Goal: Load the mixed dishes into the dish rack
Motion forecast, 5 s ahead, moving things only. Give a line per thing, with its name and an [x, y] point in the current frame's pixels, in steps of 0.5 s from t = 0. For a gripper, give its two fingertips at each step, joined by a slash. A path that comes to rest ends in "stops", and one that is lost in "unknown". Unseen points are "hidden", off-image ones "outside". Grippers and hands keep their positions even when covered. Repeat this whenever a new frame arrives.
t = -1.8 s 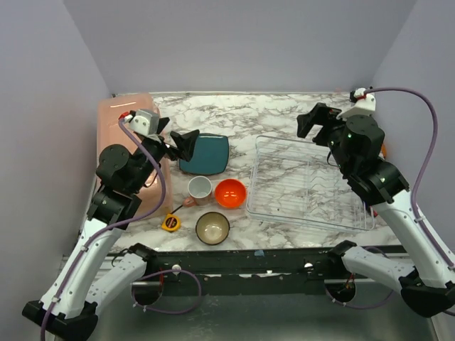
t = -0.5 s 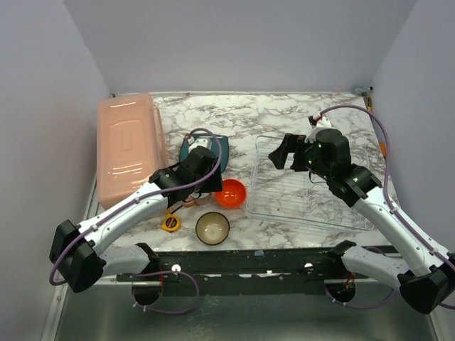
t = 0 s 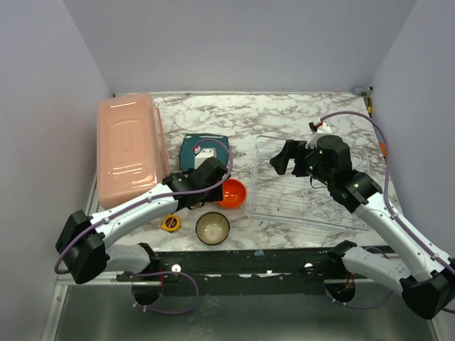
pink mug: hidden [200, 195] [195, 177] [222, 162] [236, 156] [238, 156] [257, 157] [280, 162] hidden hidden hidden
robot's left gripper: [204, 192]/[219, 193] [208, 193]/[210, 193] [208, 169]/[208, 169] [217, 144]/[218, 144] [227, 148]/[227, 148] [229, 152]/[229, 152] [220, 156]/[227, 154] [174, 133]/[199, 135] [181, 147]/[207, 152] [183, 144]/[208, 150] [188, 146]/[212, 152]
robot's right gripper: [272, 160]/[294, 160] [272, 161]/[294, 160] [271, 162]/[293, 161] [245, 186]/[252, 183] [231, 180]/[231, 179] [228, 175]/[229, 175] [241, 174]/[243, 173] [285, 179]/[288, 177] [292, 190]/[295, 190] [290, 199]/[293, 198] [288, 200]/[291, 200]

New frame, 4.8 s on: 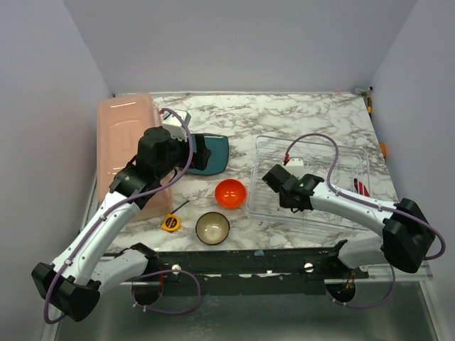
robot's left gripper: [185, 145]/[210, 151] [194, 146]/[217, 151] [200, 184]/[220, 184] [212, 196]/[232, 200] [218, 196]/[237, 201] [211, 200]/[230, 203] [206, 199]/[224, 201] [206, 200]/[225, 201] [206, 200]/[225, 201] [207, 201]/[226, 202] [206, 205]/[227, 206]
robot's right gripper: [288, 201]/[291, 201] [289, 201]/[295, 202] [279, 191]/[292, 191] [278, 180]/[299, 178] [278, 180]/[300, 181] [280, 197]/[298, 199] [287, 199]/[291, 199] [288, 199]/[290, 199] [286, 201]/[289, 201] [284, 201]/[290, 202] [278, 198]/[295, 198]

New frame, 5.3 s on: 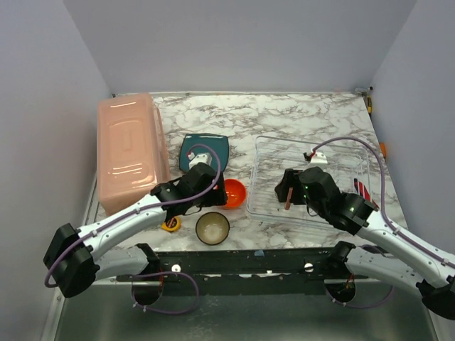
orange bowl: [230, 193] [230, 193] [230, 194] [222, 181] [229, 176] [231, 176] [232, 176] [232, 177] [231, 177] [231, 177] [240, 172]
robot's left gripper: [205, 198]/[227, 197] [212, 195]/[225, 196] [219, 196]/[222, 196] [207, 181]/[208, 181] [220, 174]/[221, 174] [224, 177]/[224, 177] [225, 177]/[225, 177] [226, 179]/[226, 179] [225, 179]/[225, 179] [223, 180]/[225, 179] [216, 181]/[228, 178]
robot's right gripper: [277, 188]/[295, 188] [269, 187]/[293, 187] [263, 190]/[284, 186] [260, 188]/[281, 184] [240, 197]/[247, 187] [239, 192]/[246, 184] [239, 191]/[249, 184] [236, 187]/[245, 182] [234, 184]/[243, 182] [236, 182]/[243, 182] [242, 178]/[250, 177]

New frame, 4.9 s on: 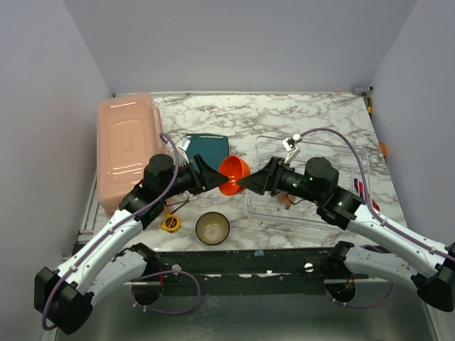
orange bowl: [234, 175] [268, 157] hidden [270, 168] hidden hidden hidden hidden [272, 166] [269, 163] [268, 163]
robot's left gripper: [219, 181]/[228, 178] [202, 181]/[217, 179] [200, 183]/[215, 182] [171, 136]/[195, 141] [166, 139]/[192, 145] stops
robot's right gripper: [239, 181]/[246, 180] [262, 158]/[278, 156] [267, 168]/[284, 163] [265, 170]/[281, 164] [265, 174]/[280, 167] [267, 173]/[280, 166] [264, 173]/[282, 163] [259, 175]/[279, 165] [274, 156]/[293, 160] [265, 160]/[277, 163] [266, 153]/[282, 155]

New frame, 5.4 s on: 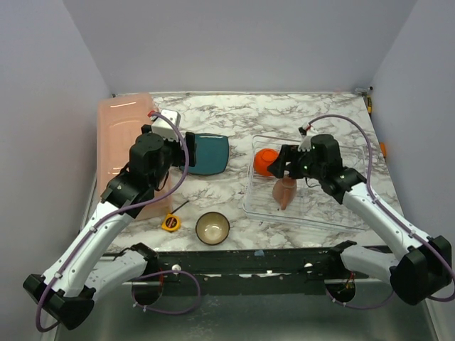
robot's left gripper: [168, 138]/[195, 144] [171, 139]/[197, 145] [173, 140]/[200, 147] [174, 142]/[200, 148] [174, 142]/[200, 149] [174, 143]/[200, 150] [175, 143]/[200, 150] [175, 143]/[201, 150] [176, 144]/[201, 150] [181, 138]/[207, 145] [188, 142]/[212, 148]
robot's right gripper: [269, 168]/[285, 167] [285, 174]/[310, 178] [278, 185]/[303, 187] [278, 186]/[298, 188] [280, 183]/[298, 184] [279, 180]/[296, 180] [277, 178]/[294, 178] [274, 178]/[298, 178] [273, 163]/[299, 163] [272, 174]/[297, 174] [271, 186]/[294, 186]

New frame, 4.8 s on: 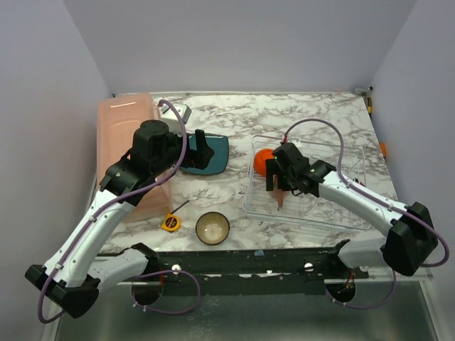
pink mug: [279, 189] [280, 186] [286, 178] [291, 171] stops
robot's left gripper: [189, 145]/[213, 151] [183, 148]/[207, 154] [181, 149]/[205, 156] [180, 148]/[205, 155] [181, 148]/[205, 155] [181, 148]/[205, 155] [181, 149]/[205, 155] [182, 149]/[206, 156] [188, 151]/[211, 159] [201, 187]/[221, 192] [201, 213]/[222, 218]
robot's right gripper: [270, 184]/[294, 183] [273, 184]/[290, 183] [279, 175]/[296, 175] [285, 170]/[302, 170] [286, 166]/[303, 167] [286, 165]/[303, 167] [282, 166]/[304, 168] [282, 161]/[306, 162] [275, 161]/[297, 162] [275, 167]/[295, 165] [273, 174]/[292, 172]

